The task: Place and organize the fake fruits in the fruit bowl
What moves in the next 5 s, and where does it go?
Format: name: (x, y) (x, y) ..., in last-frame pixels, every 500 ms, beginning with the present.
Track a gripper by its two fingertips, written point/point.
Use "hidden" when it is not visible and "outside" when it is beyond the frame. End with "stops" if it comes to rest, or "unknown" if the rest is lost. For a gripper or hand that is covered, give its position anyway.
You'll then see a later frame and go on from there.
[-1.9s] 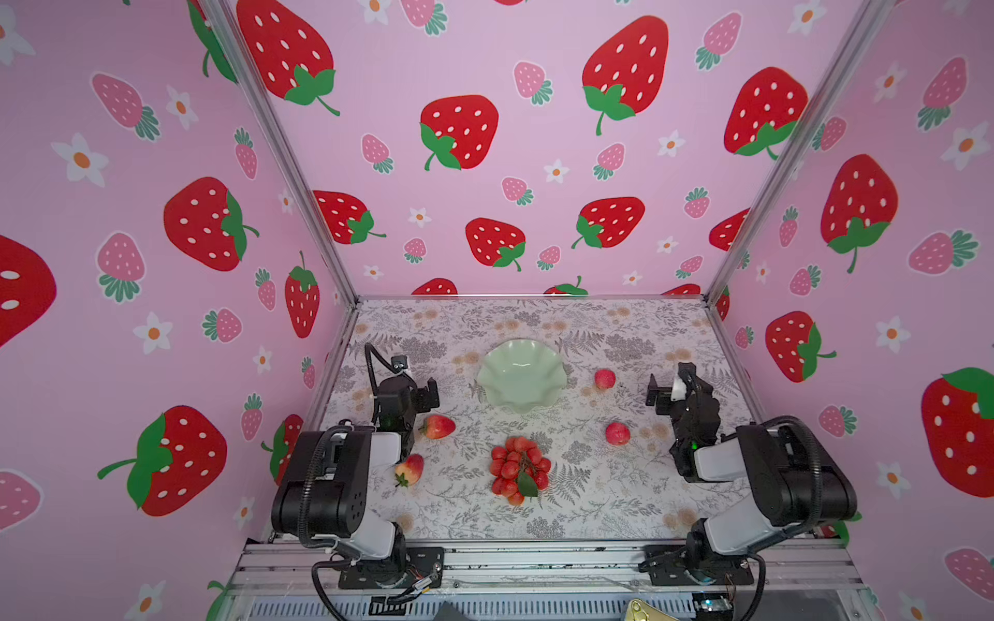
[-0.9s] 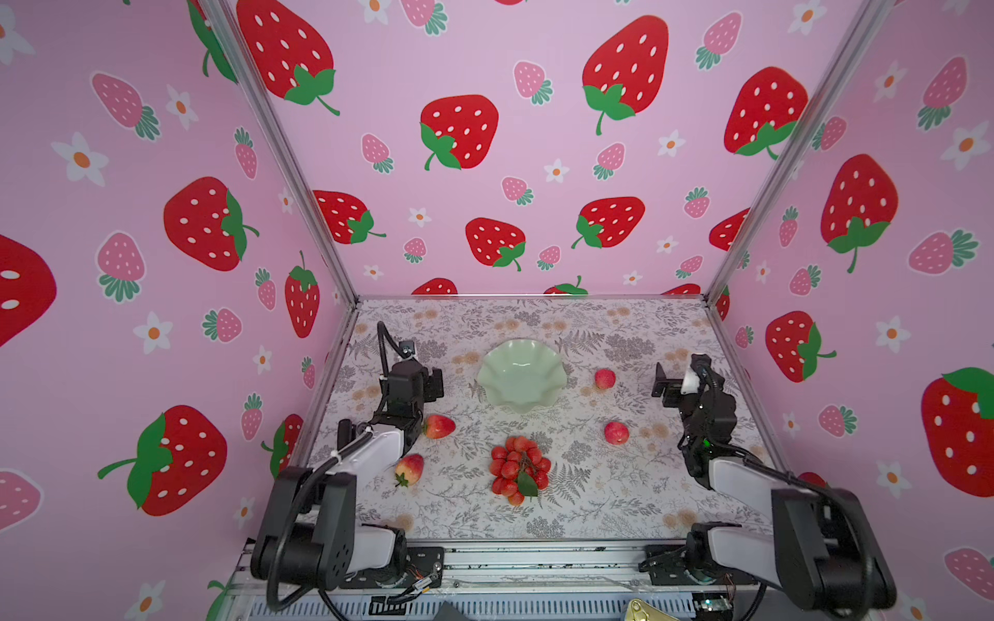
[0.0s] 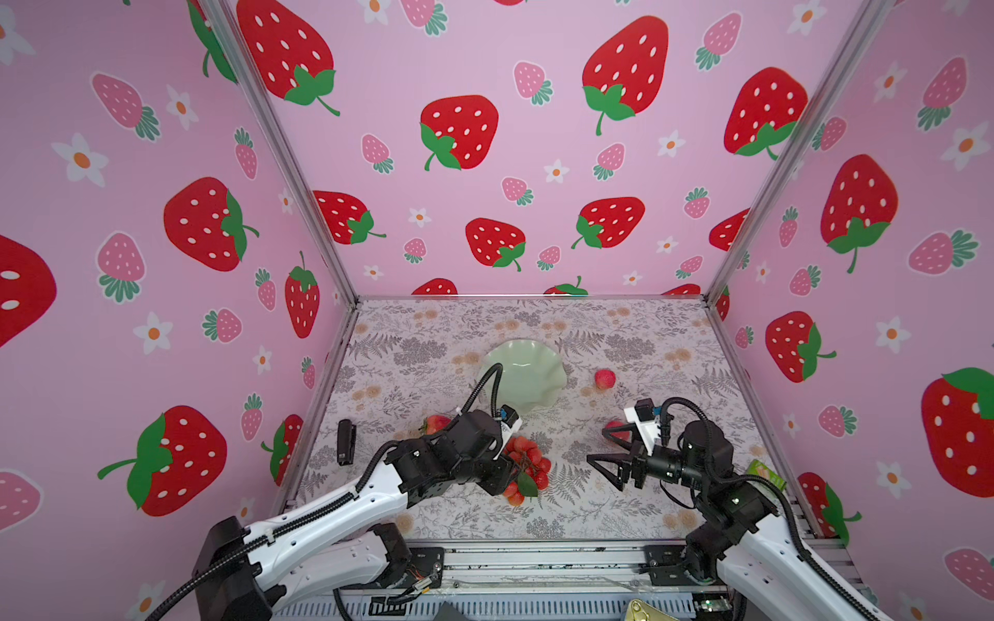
red grape bunch with leaf: (519, 469) (519, 469) (522, 472) (531, 455) (526, 380) stops
robot's left gripper: (504, 459)/(520, 470) (517, 451)/(531, 461) (528, 457)/(531, 459) (529, 435)/(531, 437) (520, 345)/(523, 345) (520, 354)/(523, 353) (518, 353)/(529, 351) (474, 334)/(497, 342) (437, 394)/(450, 414) (434, 403)/(445, 425) (434, 413)/(445, 435)
robot's right gripper: (587, 458)/(601, 434) (585, 465)/(597, 438) (584, 465)/(596, 439) (579, 439)/(595, 412) (569, 423)/(583, 394) (564, 420)/(578, 392) (562, 419)/(577, 391) (546, 408)/(559, 380) (512, 461)/(520, 421) stops

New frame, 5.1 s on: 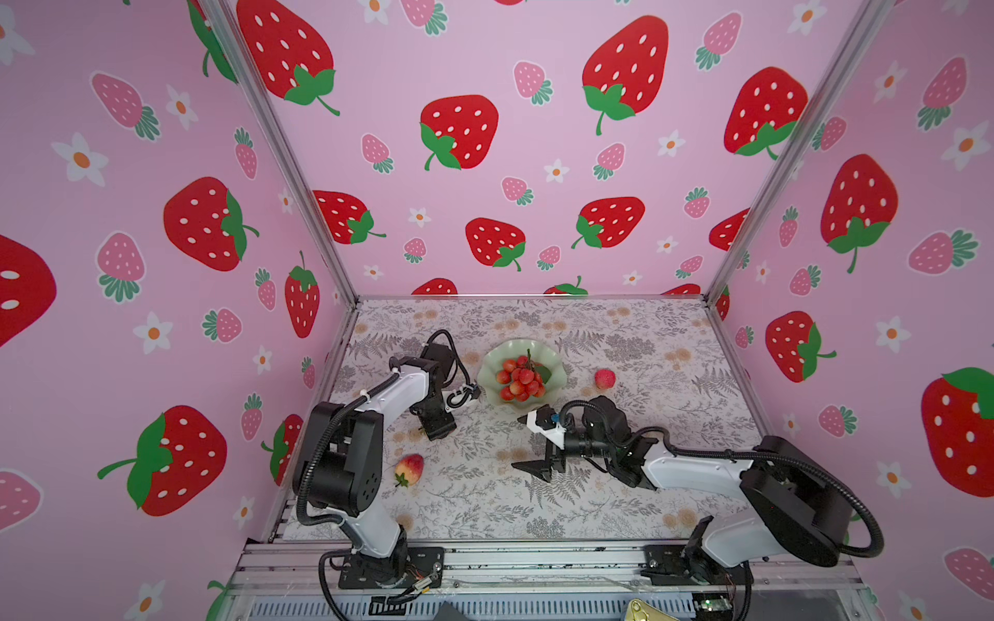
red-yellow fake strawberry: hidden hidden (458, 394) hidden hidden hidden (495, 377) stops
robot's left gripper: (434, 416)/(444, 437) (435, 416)/(443, 434) (453, 390)/(461, 408) (486, 364)/(494, 382) (493, 363)/(499, 380) (491, 363)/(499, 382) (493, 351)/(503, 375) (420, 365)/(454, 376) (394, 466)/(433, 455) (390, 482)/(429, 463) (412, 475)/(449, 462)
robot's right gripper: (512, 465)/(518, 422) (512, 464)/(518, 422) (531, 432)/(545, 397) (532, 430)/(546, 395) (533, 430)/(546, 395) (533, 430)/(547, 395) (533, 430)/(547, 395) (514, 466)/(519, 421) stops

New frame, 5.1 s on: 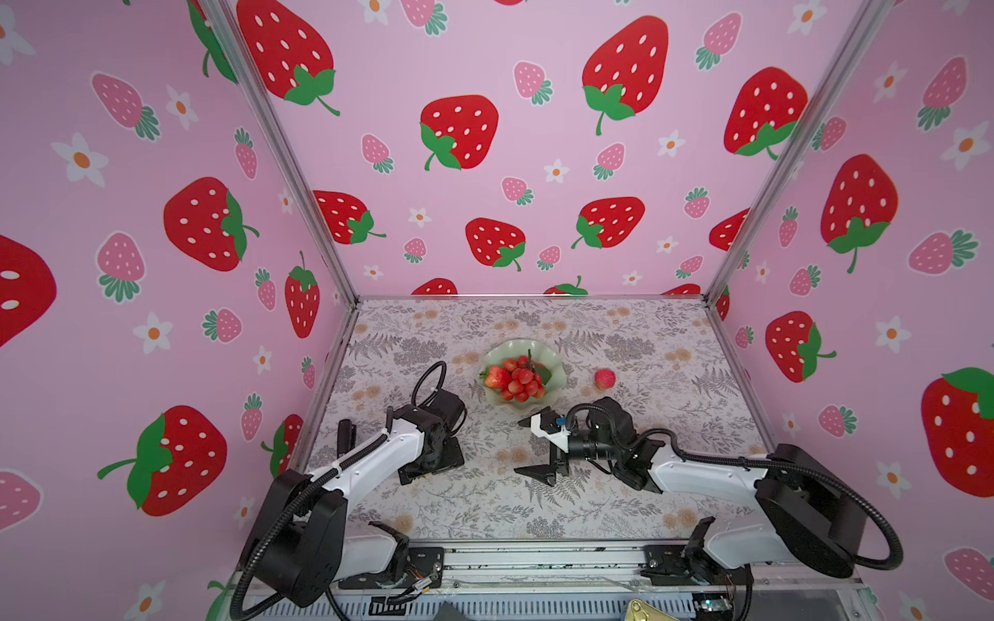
red-yellow fake strawberry: hidden (422, 463) hidden hidden hidden hidden hidden (520, 399) hidden hidden hidden
robot's left gripper: (413, 475)/(450, 463) (405, 471)/(440, 461) (423, 461)/(446, 455) (460, 404)/(484, 404) (497, 390)/(519, 393) (509, 397)/(530, 402) (506, 395)/(533, 402) (501, 370)/(538, 385) (537, 403)/(557, 437) (532, 412)/(546, 453) (529, 407)/(545, 447)
robot's right gripper: (515, 469)/(519, 425) (514, 470)/(518, 425) (525, 445)/(534, 405) (544, 418)/(561, 387) (546, 413)/(565, 384) (546, 412)/(565, 384) (546, 412)/(565, 384) (562, 395)/(589, 374) (595, 416)/(629, 412) (601, 436)/(630, 433) (604, 433)/(624, 429)

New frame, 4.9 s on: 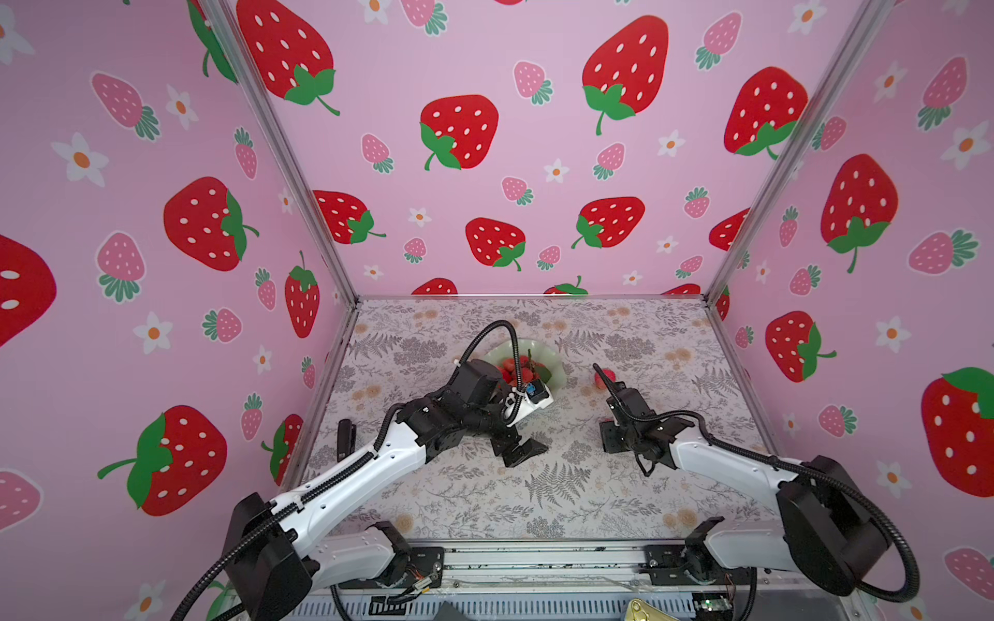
small red fake apple: hidden (559, 365) (553, 377) stops
small red fake apple: (604, 379) hidden hidden hidden hidden hidden hidden hidden hidden (547, 346) (541, 350)
robot's left gripper: (530, 408)/(546, 449) (503, 384)/(527, 416) (494, 378)/(520, 408) (493, 377)/(520, 407) (493, 377)/(520, 408) (498, 380)/(524, 409) (498, 380)/(525, 408) (499, 380)/(525, 409) (499, 381)/(525, 410) (497, 380)/(524, 408) (492, 377)/(520, 403)
robot's right gripper: (603, 433)/(625, 430) (574, 391)/(591, 383) (547, 385)/(561, 375) (541, 385)/(556, 375) (540, 386)/(560, 372) (577, 358)/(606, 351) (594, 378)/(623, 374) (594, 381)/(618, 378) (584, 367)/(600, 364) (547, 341)/(561, 335) (533, 352)/(546, 346)

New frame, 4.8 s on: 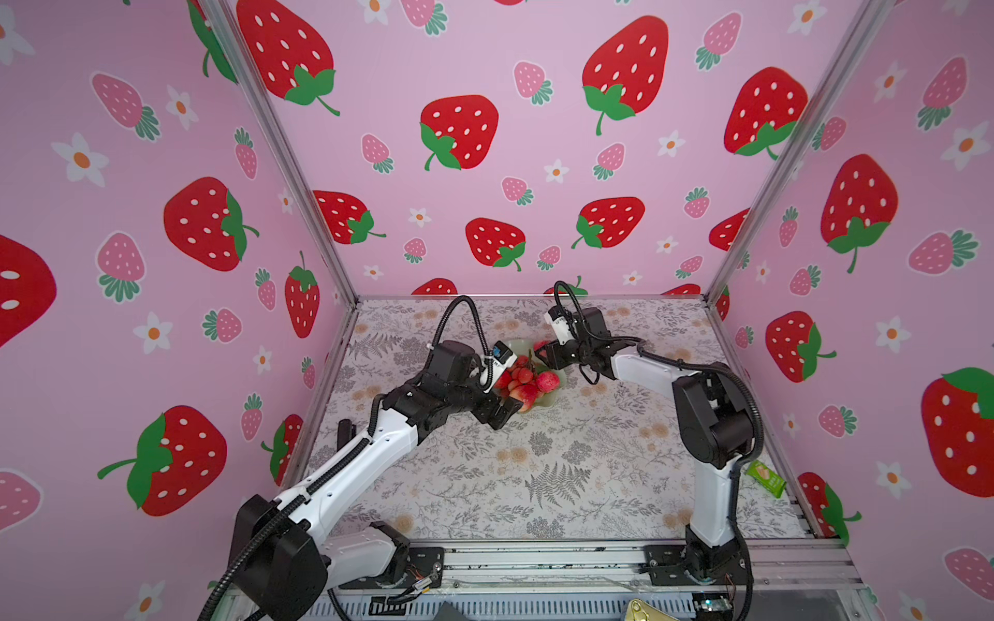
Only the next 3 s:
robot's left gripper: (493, 377)/(521, 405) (491, 376)/(520, 402) (492, 376)/(520, 402) (468, 360)/(501, 380) (391, 385)/(430, 381) (394, 403)/(431, 400) (390, 384)/(427, 378)
robot's right gripper: (536, 352)/(550, 347) (530, 353)/(544, 346) (529, 353)/(547, 345) (548, 323)/(574, 316) (641, 363)/(676, 369) (650, 381)/(689, 382) (649, 381)/(689, 380)

